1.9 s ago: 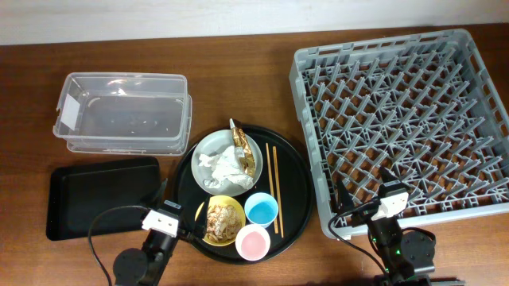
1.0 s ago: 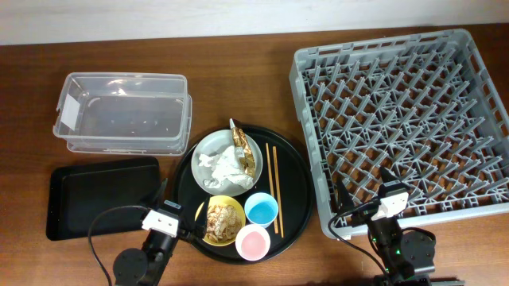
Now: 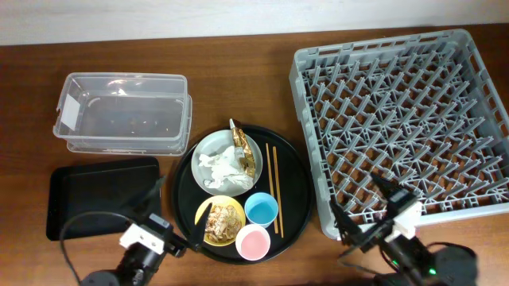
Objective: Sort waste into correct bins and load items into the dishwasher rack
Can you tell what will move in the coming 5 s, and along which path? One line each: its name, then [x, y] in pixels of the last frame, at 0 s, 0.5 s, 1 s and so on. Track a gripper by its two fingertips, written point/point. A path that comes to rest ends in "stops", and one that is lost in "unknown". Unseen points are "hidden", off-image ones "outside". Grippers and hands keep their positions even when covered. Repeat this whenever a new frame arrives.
blue cup: [261, 209] [261, 209] [261, 209] [264, 210] [268, 197] [275, 191] [284, 188] [347, 190] [379, 198] [368, 209] [368, 209]
robot's left gripper: [165, 175]/[210, 202] [175, 162]/[216, 179] [235, 198]/[257, 206] [253, 208]/[253, 208] [249, 173]/[249, 173] [258, 189]/[258, 189] [255, 177]/[260, 192] [231, 178]/[255, 185] [230, 180]/[255, 187] [223, 194]/[250, 199] [227, 225]/[253, 235]
robot's right gripper: [332, 201]/[369, 175] [339, 186]/[378, 169] [330, 194]/[365, 181] [330, 196]/[365, 183] [314, 200]/[338, 176] [272, 216]/[278, 190] [290, 204]/[299, 187] [376, 188]/[399, 194] [370, 194]/[395, 199] [362, 190]/[400, 197] [356, 186]/[393, 188]

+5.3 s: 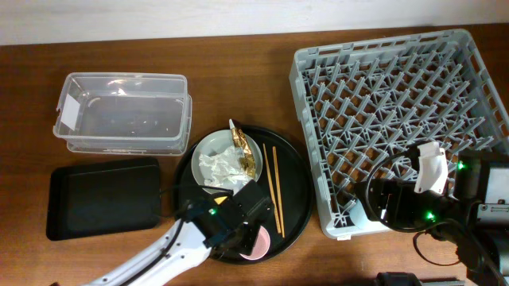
pink cup: [253, 241] [263, 220] [275, 189] [274, 188] [306, 176] [376, 174] [423, 182] [416, 185] stops
yellow bowl: [220, 221] [220, 221] [220, 221] [220, 221] [220, 221] [220, 221] [220, 221] [220, 221] [220, 221] [220, 221] [198, 207]
food scraps: hidden hidden [221, 222] [221, 222] [221, 222] [221, 222] [221, 222] [221, 222] [221, 222] [221, 222] [185, 199]
robot's left gripper: [235, 235]/[246, 238] [250, 227]/[250, 227] [252, 177]/[252, 177] [261, 179]/[261, 179] [252, 172]/[265, 185] [211, 175]/[245, 177] [209, 177]/[243, 178] [208, 177]/[243, 178] [206, 199]/[235, 200] [236, 223]/[252, 226] [238, 222]/[238, 222]
robot's right gripper: [355, 188]/[393, 190] [355, 188]/[393, 188] [326, 218]/[342, 186] [292, 216]/[294, 177] [292, 208]/[297, 184] [395, 182]/[418, 192] [410, 181]/[433, 194] [402, 179]/[441, 200] [378, 174]/[413, 184] [371, 196]/[408, 197] [371, 196]/[407, 198]

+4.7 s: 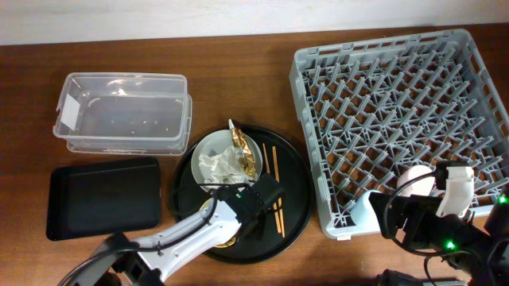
yellow bowl: [220, 222] [184, 197] [151, 180] [148, 178] [146, 177] [156, 184] [187, 204] [219, 220] [233, 226] stops
food scraps: hidden [185, 199] [144, 188] [142, 194] [141, 199] [140, 201] [139, 198] stops
crumpled white napkin: [225, 168] [225, 168] [225, 168] [225, 168] [225, 168] [225, 168] [225, 168] [225, 168] [225, 168] [226, 168] [206, 144]
gold wrapper: [243, 149] [243, 149] [243, 149] [243, 149] [243, 149] [243, 149] [243, 149] [243, 149] [243, 149] [242, 150] [233, 157]
robot's left gripper: [244, 227]/[244, 227] [209, 191]/[209, 191] [160, 166]/[160, 166] [145, 156]/[145, 156] [143, 161]/[143, 161] [144, 167]/[144, 167] [190, 199]/[190, 199] [247, 229]/[256, 231] [215, 164]/[249, 166] [214, 168]/[234, 170] [206, 145]/[206, 145]

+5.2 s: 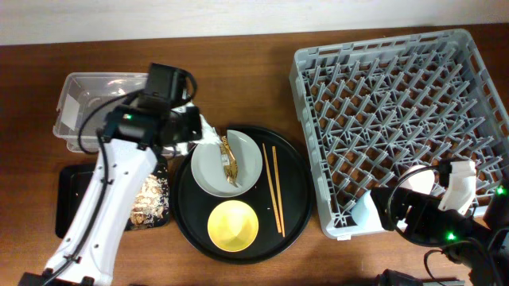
crumpled white napkin: [195, 130] [160, 120] [153, 121] [153, 121] hidden [153, 121] hidden hidden hidden [153, 121] [153, 121]
gold wrapper: [228, 160] [228, 160] [228, 160] [230, 160] [185, 117] [166, 114] hidden hidden hidden [163, 114] [163, 114]
robot's left gripper: [186, 126]/[186, 126] [145, 119]/[174, 112] [214, 151]/[236, 150] [224, 161]/[231, 161] [192, 115]/[192, 115] [141, 113]/[170, 102] [161, 139]/[210, 137] [138, 136]/[193, 135] [132, 171]/[180, 174] [143, 179]/[186, 183] [146, 181]/[188, 185]

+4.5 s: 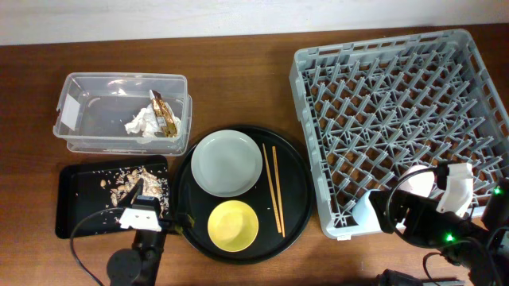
wooden chopstick: [271, 188] [271, 188] [271, 188] [271, 188] [271, 188] [273, 185] [282, 170] [312, 135] [328, 136] [327, 143] [327, 143]
robot's right gripper: [371, 195]/[408, 205] [371, 195]/[408, 205] [363, 198]/[402, 199] [309, 190]/[340, 184] [261, 192]/[282, 187] [263, 195]/[275, 192] [276, 199]/[278, 198] [320, 139]/[321, 139] [299, 149]/[327, 142] [275, 192]/[295, 188] [284, 200]/[286, 200]

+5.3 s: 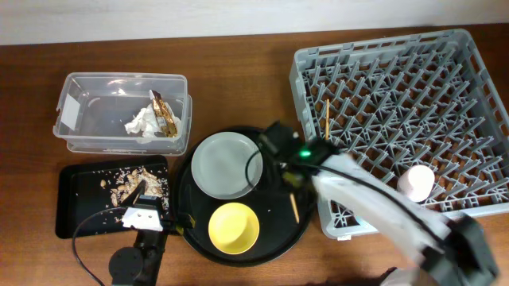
yellow bowl: [234, 228] [234, 228] [234, 228] [234, 228] [235, 227] [275, 198] [340, 151] [406, 104] [387, 116] [369, 128] [369, 128]
wooden chopstick: [288, 176] [331, 118] [326, 145] [324, 156] stops
robot's right gripper: [289, 182]/[290, 182] [330, 130]/[333, 130] [274, 170]/[294, 163] [253, 217]/[270, 213] [254, 223]/[264, 220] [285, 182]/[286, 182] [424, 103]/[424, 103] [417, 107]/[417, 107] [371, 119]/[388, 113] [245, 162]/[268, 155] [250, 179]/[260, 179]

